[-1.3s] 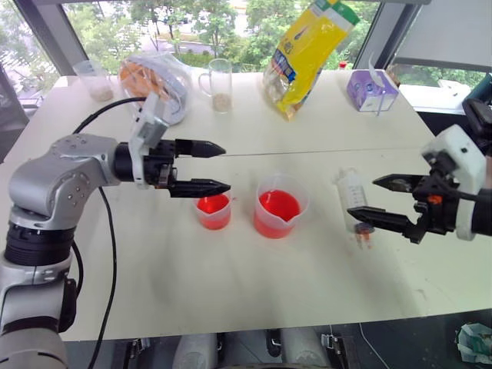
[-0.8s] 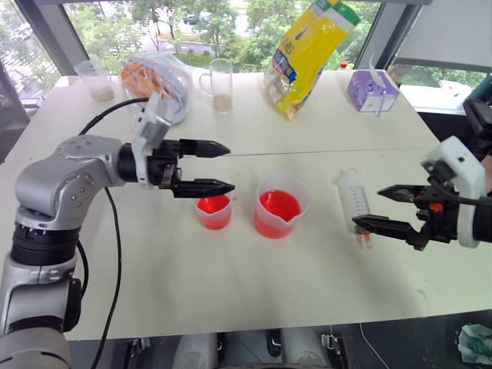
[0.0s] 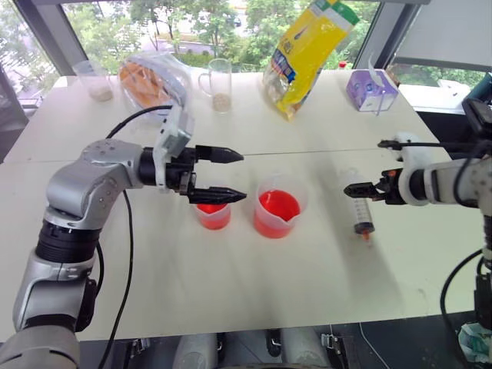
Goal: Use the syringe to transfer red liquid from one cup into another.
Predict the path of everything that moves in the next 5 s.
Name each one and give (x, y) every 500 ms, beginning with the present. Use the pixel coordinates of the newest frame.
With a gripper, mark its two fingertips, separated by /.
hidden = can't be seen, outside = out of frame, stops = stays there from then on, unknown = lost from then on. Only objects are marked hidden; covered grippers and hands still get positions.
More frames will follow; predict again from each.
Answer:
clear plastic syringe: (356, 204) (358, 205) (359, 169) (332, 165) (298, 171) (278, 175) (278, 177) (280, 176) (280, 173) (278, 170) (278, 161)
left gripper: (244, 158)/(247, 196) (244, 160)/(249, 199) (243, 145)/(248, 182) (255, 133)/(258, 171) (270, 123)/(272, 161) (283, 122)/(286, 159) (286, 135)/(287, 152) (288, 141)/(289, 146) (288, 136)/(289, 141) (284, 124)/(286, 139) (273, 103)/(278, 141)
right gripper: (343, 191)/(351, 190) (339, 200)/(348, 196) (340, 164)/(356, 155) (313, 162)/(332, 151) (279, 171)/(300, 158) (259, 178)/(281, 163) (261, 181)/(282, 166) (263, 184)/(284, 169) (265, 186)/(285, 171) (263, 185)/(283, 169) (261, 175)/(281, 159)

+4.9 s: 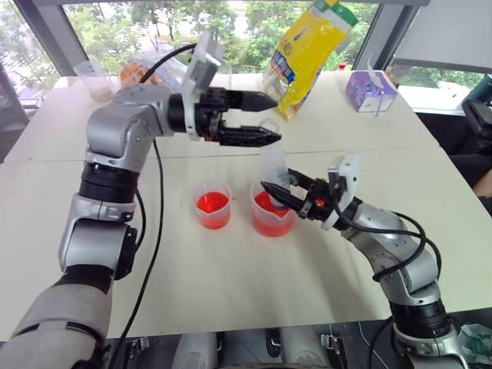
clear plastic syringe: (275, 168) (258, 115) (240, 99) (227, 112) (214, 125) (209, 136) (209, 142) (207, 145) (207, 141) (212, 124) (273, 103)
left gripper: (278, 104)/(281, 138) (225, 64)/(233, 95) (193, 51)/(203, 82) (178, 64)/(190, 98) (164, 77)/(176, 114) (183, 76)/(193, 106) (197, 81)/(202, 93) (194, 91)/(200, 98) (194, 95)/(200, 107) (194, 83)/(203, 107) (198, 88)/(209, 118)
right gripper: (260, 182)/(280, 167) (237, 135)/(262, 119) (218, 122)/(245, 105) (207, 132)/(232, 116) (196, 142)/(219, 127) (192, 153)/(214, 137) (192, 158)/(213, 142) (190, 157)/(211, 140) (189, 148)/(211, 132) (192, 129)/(217, 115) (254, 101)/(278, 94)

